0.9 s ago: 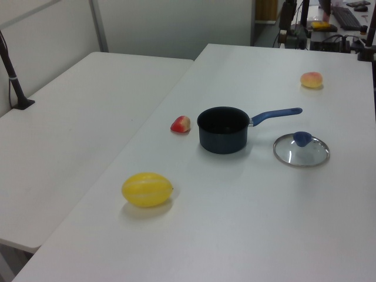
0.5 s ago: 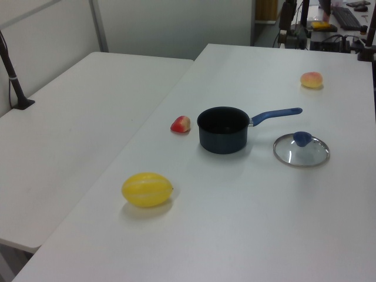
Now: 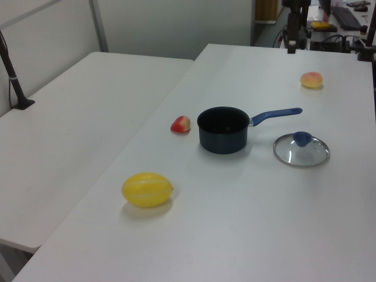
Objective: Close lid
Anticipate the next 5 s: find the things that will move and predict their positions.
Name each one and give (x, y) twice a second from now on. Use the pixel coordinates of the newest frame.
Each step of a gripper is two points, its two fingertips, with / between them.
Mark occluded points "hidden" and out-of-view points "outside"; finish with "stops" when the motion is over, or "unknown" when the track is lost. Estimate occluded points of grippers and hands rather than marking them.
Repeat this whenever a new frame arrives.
glass lid with blue knob: (301, 149) (301, 149) (301, 149) (301, 149) (301, 149) (301, 149) (302, 150) (304, 147) (297, 126) (277, 97) (253, 85)
gripper: (292, 44)/(290, 53) (319, 73)/(325, 82) (321, 102)/(326, 114) (306, 129)/(307, 145) (304, 129)/(304, 146) (305, 136)/(305, 148) (305, 136)/(305, 148) (308, 135)/(309, 148) (301, 113)/(302, 126) (284, 78)/(282, 88) (259, 69)/(254, 77)

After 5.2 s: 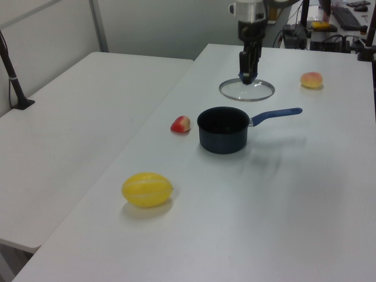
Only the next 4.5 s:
glass lid with blue knob: (247, 89) (235, 105) (225, 115) (223, 117) stops
gripper: (254, 75)/(248, 82) (242, 92)/(237, 101) (231, 103)/(226, 112) (229, 104)/(225, 114) (230, 104)/(225, 114) (230, 106)/(225, 116) (231, 102)/(224, 116) (238, 73)/(229, 86) (279, 32)/(268, 39) (304, 26)/(291, 32)

